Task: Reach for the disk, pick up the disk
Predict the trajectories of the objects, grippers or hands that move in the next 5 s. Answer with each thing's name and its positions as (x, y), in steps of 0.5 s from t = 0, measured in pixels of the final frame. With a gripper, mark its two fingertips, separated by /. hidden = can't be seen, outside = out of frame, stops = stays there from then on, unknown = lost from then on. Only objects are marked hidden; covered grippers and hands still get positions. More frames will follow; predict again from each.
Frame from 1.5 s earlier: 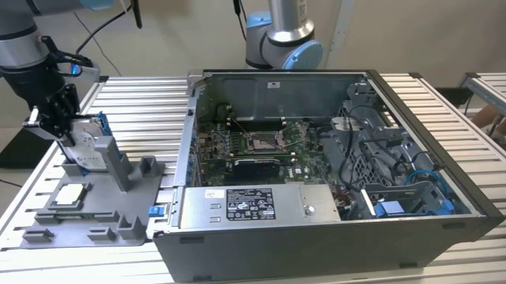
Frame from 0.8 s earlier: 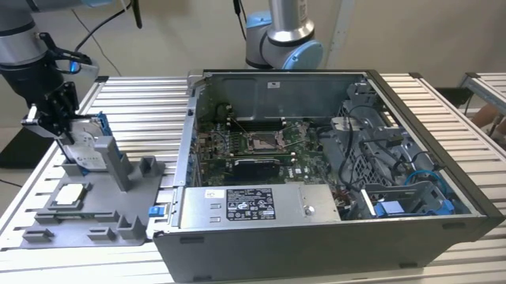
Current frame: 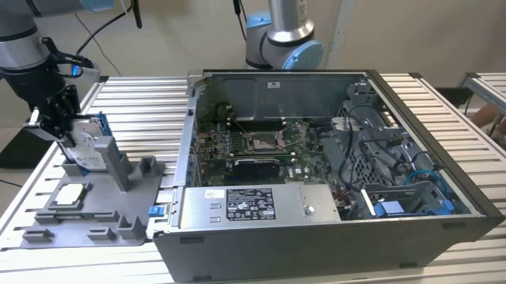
gripper: (77, 149)/(77, 149) (77, 149)/(77, 149) (81, 130)/(68, 161) (77, 149)/(77, 149) stops

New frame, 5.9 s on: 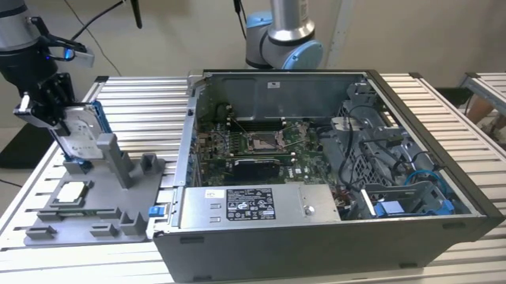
hard drive in blue caddy: (85, 133) (82, 127) (78, 121) (75, 115) (72, 109) (68, 103) (65, 97) (61, 92) (58, 85) (53, 75) (49, 66)
gripper: (71, 139)/(71, 139) (68, 134)/(68, 134) (65, 128)/(65, 128) (62, 121)/(62, 121) (58, 116)/(58, 116) (55, 110)/(55, 110) (52, 105)/(52, 105) (49, 99)/(49, 99) (46, 93)/(46, 93) (41, 83)/(41, 83) (35, 73)/(35, 73)

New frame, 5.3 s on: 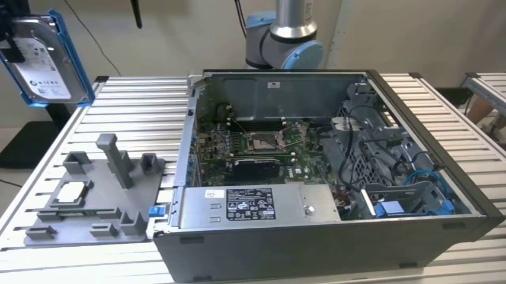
hard drive in blue caddy: (46, 60) (43, 54) (40, 49) (36, 43) (33, 37) (38, 36) (45, 35) (58, 35) (71, 35) (84, 35) (97, 35)
gripper: (32, 68)/(32, 68) (28, 60)/(28, 60) (24, 53)/(24, 53) (20, 46)/(20, 46) (19, 45)/(19, 45) (23, 44)/(23, 44) (34, 43)/(34, 43) (49, 43)/(49, 43) (58, 43)/(58, 43) (74, 43)/(74, 43) (91, 43)/(91, 43)

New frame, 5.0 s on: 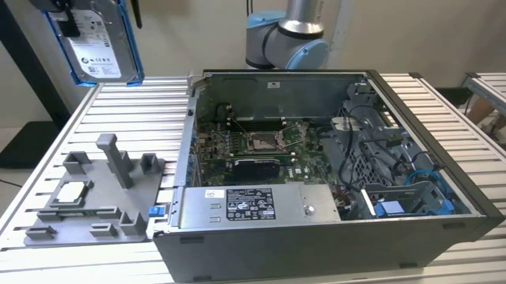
hard drive in blue caddy: (97, 35) (112, 35) (127, 35) (142, 35) (156, 35) (170, 34) (183, 34) (197, 34) (211, 34) (226, 33) (241, 33)
gripper: (91, 43)/(91, 43) (107, 43)/(107, 43) (123, 42)/(123, 42) (139, 42)/(139, 42) (154, 42)/(154, 42) (170, 42)/(170, 42) (184, 41)/(184, 41) (199, 41)/(199, 41) (214, 41)/(214, 41) (228, 41)/(228, 41) (241, 41)/(241, 41)

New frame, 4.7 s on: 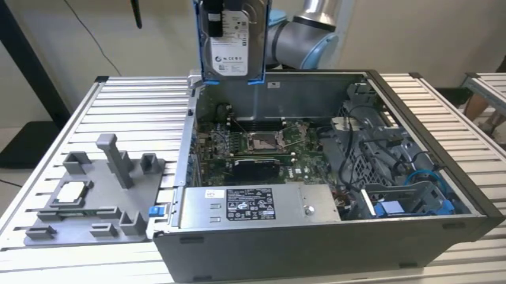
hard drive in blue caddy: (232, 33) (247, 33) (262, 33) (276, 33) (290, 33) (304, 33) (317, 33) (330, 32) (343, 32) (355, 32) (368, 32)
gripper: (233, 41)/(233, 41) (247, 40)/(247, 40) (260, 40)/(260, 40) (274, 40)/(274, 40) (287, 40)/(287, 40) (300, 40)/(300, 40) (313, 40)/(313, 40) (326, 40)/(326, 40) (338, 39)/(338, 39) (350, 39)/(350, 39) (362, 39)/(362, 39)

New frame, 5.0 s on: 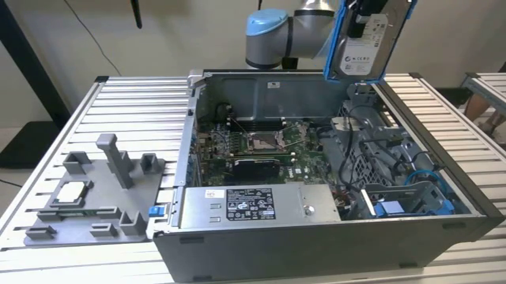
hard drive in blue caddy: (368, 32) (381, 32) (390, 32) (393, 33) (394, 34) (400, 36) (406, 38) (414, 43) (422, 49) (431, 54) (436, 58)
gripper: (362, 39)/(362, 39) (373, 39)/(373, 39) (383, 38)/(383, 38) (383, 38)/(383, 38) (385, 40)/(385, 40) (390, 43)/(390, 43) (396, 45)/(396, 45) (403, 49)/(403, 49) (410, 55)/(410, 55) (418, 62)/(418, 62) (427, 70)/(427, 70)

